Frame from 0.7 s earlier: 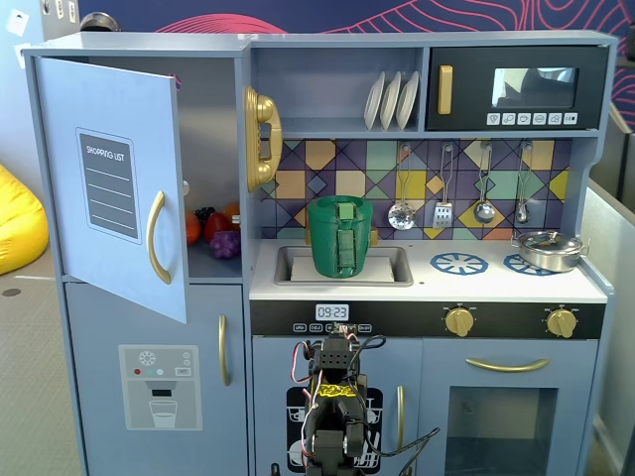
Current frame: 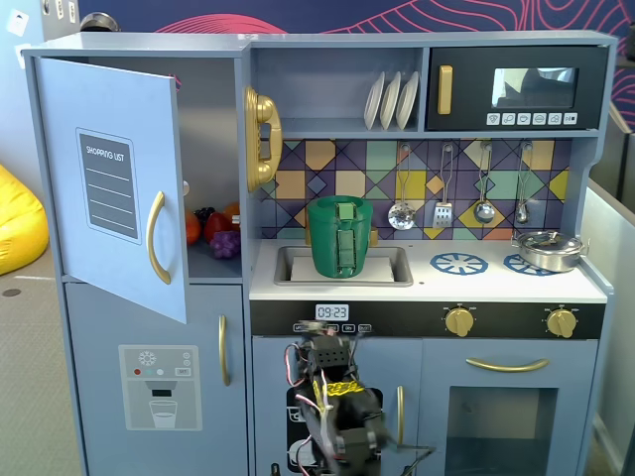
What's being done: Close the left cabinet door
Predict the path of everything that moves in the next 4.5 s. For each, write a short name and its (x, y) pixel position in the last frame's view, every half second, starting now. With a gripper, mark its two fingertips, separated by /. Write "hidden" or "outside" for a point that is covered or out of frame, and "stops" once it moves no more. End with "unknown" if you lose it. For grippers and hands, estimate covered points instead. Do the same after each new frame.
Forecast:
blue cabinet door with shopping list: (115, 184) (115, 184) (115, 184) (121, 181) (135, 172) (142, 168) stops
black robot gripper: (314, 347)/(314, 362) (195, 375)/(196, 392) (126, 354)/(125, 370) (122, 307)/(116, 321) (163, 273)/(154, 284) (189, 255)/(178, 265) (210, 258)/(199, 267) (257, 293)/(251, 304) (305, 328)/(302, 341) (333, 349)/(333, 363)

